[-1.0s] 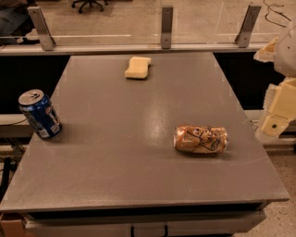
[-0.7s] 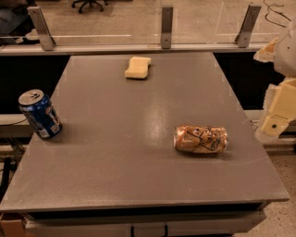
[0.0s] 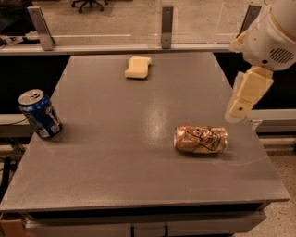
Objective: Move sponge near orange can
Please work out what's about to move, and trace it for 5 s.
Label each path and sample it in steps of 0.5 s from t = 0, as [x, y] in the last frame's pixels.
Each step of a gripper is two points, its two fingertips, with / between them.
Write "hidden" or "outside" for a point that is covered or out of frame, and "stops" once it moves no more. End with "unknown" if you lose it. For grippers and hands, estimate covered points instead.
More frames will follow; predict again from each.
robot gripper: [232, 119]/[230, 47] [190, 105]/[197, 40] [174, 100]/[185, 37] [165, 99]/[176, 39] [141, 95]/[155, 45] [124, 92]/[143, 49] [120, 88]/[141, 52] [124, 85]/[142, 54] [127, 82]/[143, 56] [131, 76]/[139, 61] [133, 72]/[140, 59]

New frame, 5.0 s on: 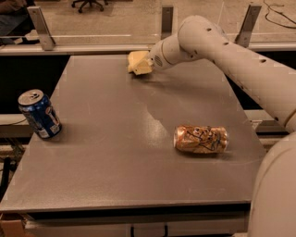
yellow sponge: [139, 62] [137, 56] [138, 62] [153, 70] [169, 73] [180, 78] [187, 87] [190, 95] [191, 100] [191, 104] [192, 111]
robot gripper: [133, 72]/[140, 59] [133, 67]/[139, 54] [134, 73]/[140, 59] [150, 82]/[155, 67] [166, 85]/[170, 70] [179, 90]/[182, 75] [188, 98]/[190, 83] [193, 106]/[193, 91] [194, 110]/[194, 95] [196, 113]/[196, 89] [200, 116]/[202, 70]

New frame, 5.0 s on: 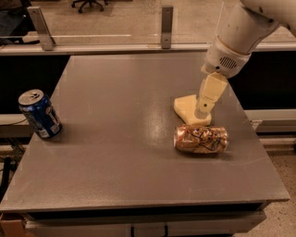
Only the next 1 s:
robot gripper: [200, 116]/[202, 70] [210, 95]/[218, 44] [219, 74]/[234, 18]

